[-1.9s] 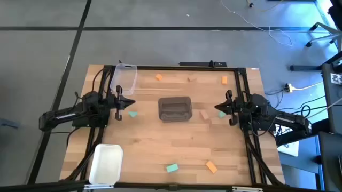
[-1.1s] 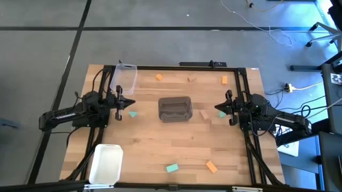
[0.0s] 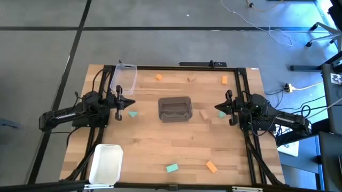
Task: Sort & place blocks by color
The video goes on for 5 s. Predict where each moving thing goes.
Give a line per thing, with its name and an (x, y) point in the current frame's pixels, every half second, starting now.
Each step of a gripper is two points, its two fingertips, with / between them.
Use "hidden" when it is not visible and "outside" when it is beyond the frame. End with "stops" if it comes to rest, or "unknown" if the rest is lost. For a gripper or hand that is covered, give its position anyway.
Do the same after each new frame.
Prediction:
robot's left gripper: (135, 102)/(135, 102) (135, 102)/(135, 102) (135, 99)/(135, 99) (135, 98)/(135, 98) (135, 98)/(135, 98) (131, 96)/(131, 96) (132, 93)/(132, 93) (135, 87)/(135, 87) stops
robot's right gripper: (215, 107)/(214, 106) (220, 94)/(220, 94) (223, 93)/(223, 93) (227, 108)/(227, 107) (223, 111)/(227, 108) (222, 114)/(226, 110) (221, 116)/(225, 113) (220, 115)/(224, 112) stops

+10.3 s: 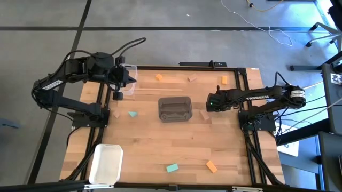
teal cube block: hidden hidden hidden hidden hidden (218, 109) (218, 110) hidden hidden (184, 102) (181, 108)
robot's left gripper: (136, 81)/(136, 81) (136, 81)/(136, 81) (137, 81)/(137, 81) (138, 81)/(138, 81) (138, 81)/(138, 81) (138, 81)/(138, 81) (139, 80)/(139, 80) (140, 82)/(140, 82) (139, 85)/(139, 85) stops
robot's right gripper: (218, 109)/(222, 108) (215, 108)/(218, 107) (215, 108)/(217, 107) (213, 111)/(218, 109) (214, 111)/(220, 109) (213, 111)/(219, 110) (214, 112)/(218, 111) (206, 103)/(210, 101) (196, 93)/(198, 90) (182, 107)/(183, 103) (182, 111)/(182, 107)

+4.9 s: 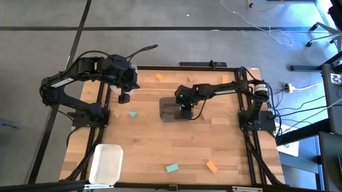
robot's left gripper: (140, 88)/(140, 88) (140, 88)/(140, 88) (140, 94)/(140, 94) (127, 102)/(127, 102) (127, 104)/(128, 105) (131, 105)/(133, 108) (134, 108)/(136, 111) (137, 112)/(139, 115) (135, 111)/(136, 114) stops
robot's right gripper: (182, 111)/(182, 107) (177, 111)/(179, 102) (175, 102)/(175, 92) (181, 97)/(180, 87) (184, 95)/(183, 85) (188, 96)/(187, 85) (202, 95)/(201, 82) (208, 93)/(206, 80) stops

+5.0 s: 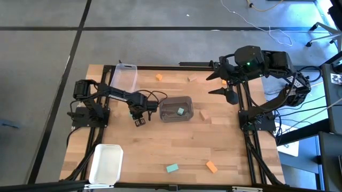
teal triangular block: (133, 114) (133, 113) (146, 107) hidden (168, 112) (170, 113) stops
robot's left gripper: (135, 113)/(136, 116) (139, 113)/(139, 113) (156, 106)/(156, 106) (174, 109)/(174, 109) (175, 112)/(175, 112) (177, 111)/(177, 113) (176, 101)/(176, 103) (155, 92)/(157, 93) (142, 97)/(144, 98) (140, 90)/(142, 91) (139, 86)/(140, 87)
robot's right gripper: (208, 93)/(206, 80) (209, 93)/(207, 81) (212, 95)/(209, 82) (212, 95)/(209, 82) (212, 95)/(209, 82) (212, 95)/(209, 82) (214, 95)/(212, 82) (214, 95)/(214, 84) (212, 92)/(214, 82) (214, 85)/(219, 77) (215, 96)/(221, 90)

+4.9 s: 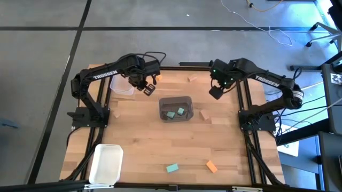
robot's left gripper: (139, 86)/(140, 87) (139, 85)/(140, 86) (139, 85)/(140, 86) (139, 84)/(140, 86) (139, 84)/(140, 86) (139, 85)/(140, 86) (140, 85)/(141, 87) (169, 81)/(170, 83) (170, 73)/(171, 74) (169, 69)/(171, 70) (168, 76)/(170, 78)
robot's right gripper: (215, 93)/(221, 86) (209, 105)/(214, 100) (207, 110)/(213, 106) (203, 115)/(209, 110) (202, 119)/(207, 113) (203, 117)/(206, 114) (205, 104)/(208, 100) (198, 89)/(200, 85) (198, 87)/(200, 83) stops

